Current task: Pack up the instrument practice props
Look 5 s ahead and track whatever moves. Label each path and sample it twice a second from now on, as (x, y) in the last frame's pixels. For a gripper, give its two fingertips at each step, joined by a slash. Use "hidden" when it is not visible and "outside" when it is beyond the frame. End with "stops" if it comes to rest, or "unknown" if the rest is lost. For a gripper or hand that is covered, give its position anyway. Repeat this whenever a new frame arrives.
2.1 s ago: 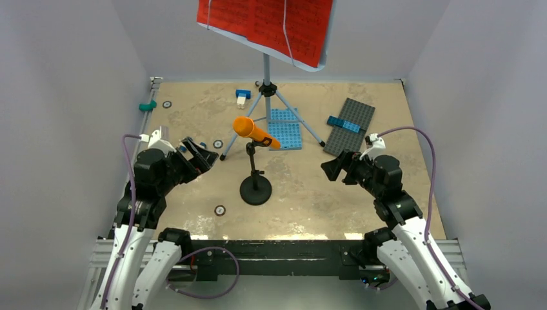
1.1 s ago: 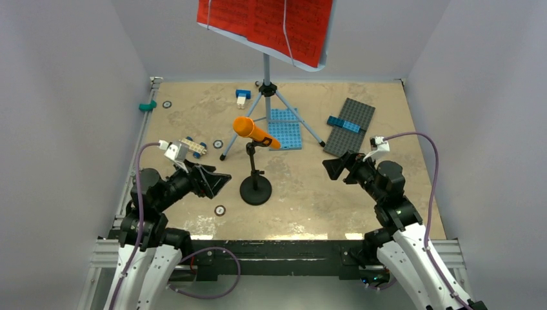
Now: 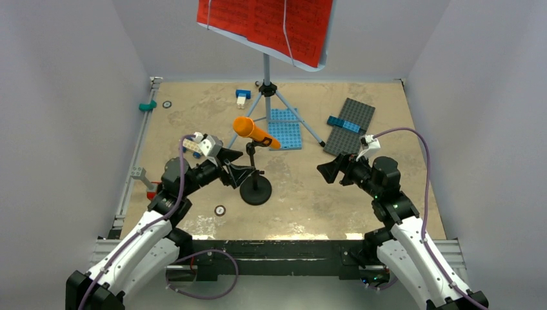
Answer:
orange toy microphone: (256, 133) (256, 133) (256, 133) (258, 136) (267, 142) (273, 149) stops
black round-base microphone stand: (256, 178) (256, 178) (256, 178) (258, 181) (265, 188) (268, 192) stops
robot's left gripper: (243, 154)/(255, 167) (256, 154)/(265, 164) (255, 153)/(258, 155) (258, 155)/(260, 157) (267, 162)/(269, 164) (273, 168)/(274, 171) (270, 167)/(272, 169) (270, 167)/(272, 169) stops
robot's right gripper: (318, 166)/(336, 164) (318, 166)/(335, 164) (318, 166)/(335, 165) (313, 170)/(328, 166) (299, 179)/(308, 177) (282, 185)/(289, 187) (276, 189)/(283, 193) (273, 184)/(277, 187) (271, 181)/(273, 183) (271, 185)/(273, 188) (272, 187)/(272, 187)

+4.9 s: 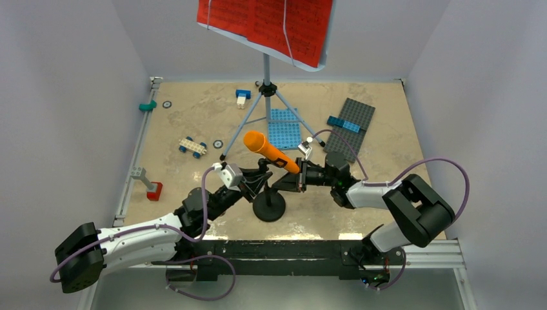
orange toy microphone: (270, 152) (272, 153) (273, 154) (272, 157) (269, 158) (263, 155) (266, 143) stops
robot's right gripper: (272, 187)/(272, 187) (272, 191)/(273, 193) (273, 192)/(274, 192) (282, 188)/(282, 188) (281, 190)/(290, 185) (289, 187)/(299, 184) (291, 189)/(297, 186) (280, 189)/(286, 183) (277, 181)/(282, 177) (274, 182)/(279, 178) (275, 182)/(276, 181)

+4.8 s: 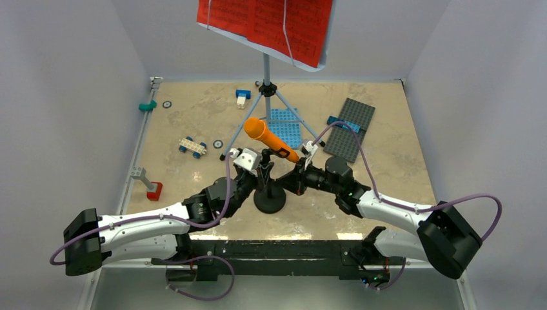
robot's right gripper: (275, 181)/(276, 181) (275, 183)/(275, 183) (273, 186)/(274, 186) (274, 192)/(284, 178) (290, 180)/(306, 168) (281, 190)/(289, 189) (275, 190)/(279, 192) (274, 187)/(276, 189) (276, 187)/(278, 188) (279, 188)/(285, 186) (282, 187)/(287, 187)

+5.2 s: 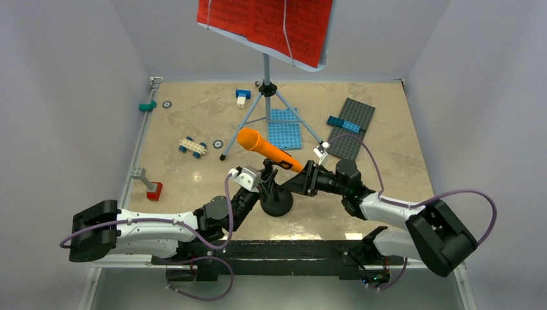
orange toy microphone: (268, 150) (273, 150) (276, 152) (277, 154) (276, 156) (277, 163) (279, 170) stops
robot's left gripper: (274, 167)/(277, 168) (274, 167)/(277, 168) (276, 170)/(279, 171) (277, 170)/(280, 171) (275, 172)/(278, 174) (277, 181)/(280, 182) (271, 180)/(284, 187) (263, 182)/(279, 192) (265, 178)/(277, 188) (272, 178)/(283, 189) (278, 179)/(282, 184)
robot's right gripper: (281, 186)/(285, 187) (277, 185)/(277, 185) (282, 184)/(282, 184) (289, 186)/(290, 185) (298, 188)/(303, 186) (307, 190)/(313, 187) stops

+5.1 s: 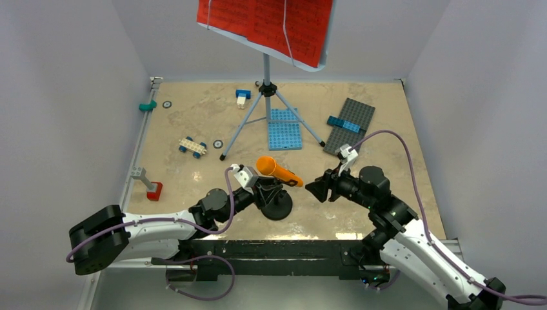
orange toy microphone: (279, 171) (279, 170) (279, 170) (279, 170) (279, 169) (285, 168) (308, 160) (325, 162) (323, 178) (317, 181) (297, 179)
robot's left gripper: (278, 179)/(282, 185) (278, 180)/(282, 185) (278, 180)/(282, 185) (278, 181)/(282, 186) (278, 181)/(283, 186) (281, 180)/(286, 185) (282, 180)/(286, 184) (285, 171)/(290, 174) (273, 176)/(286, 186) (256, 171)/(275, 189) (265, 184)/(271, 211)
robot's right gripper: (306, 186)/(315, 180) (293, 176)/(312, 158) (284, 182)/(301, 156) (274, 182)/(289, 157) (273, 171)/(279, 162) (281, 167)/(288, 158) (311, 146)/(321, 140) (315, 168)/(323, 162) (314, 179)/(322, 173) (313, 182)/(320, 174) (279, 185)/(282, 175)

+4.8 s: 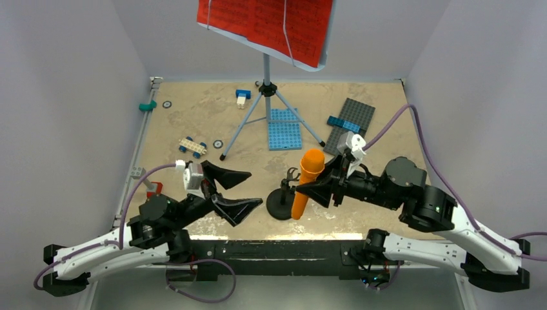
orange toy microphone: (307, 182) (282, 174) (257, 166) (225, 155) (196, 158) (189, 164) stops
robot's left gripper: (252, 174)/(263, 198) (278, 194)/(282, 221) (277, 200)/(278, 210) (229, 165)/(237, 165) (202, 170)/(209, 166) (197, 176)/(203, 170) (197, 174)/(202, 168) (196, 175)/(205, 166) (190, 168)/(206, 150) (245, 163)/(264, 166) (268, 178)/(280, 193)
robot's right gripper: (296, 185)/(300, 175) (263, 189)/(266, 180) (261, 192)/(264, 177) (272, 190)/(284, 167) (271, 198)/(284, 176) (279, 200)/(291, 178) (280, 199)/(293, 177) (282, 198)/(296, 176) (282, 199)/(296, 177) (292, 195)/(309, 175) (297, 200)/(315, 185)

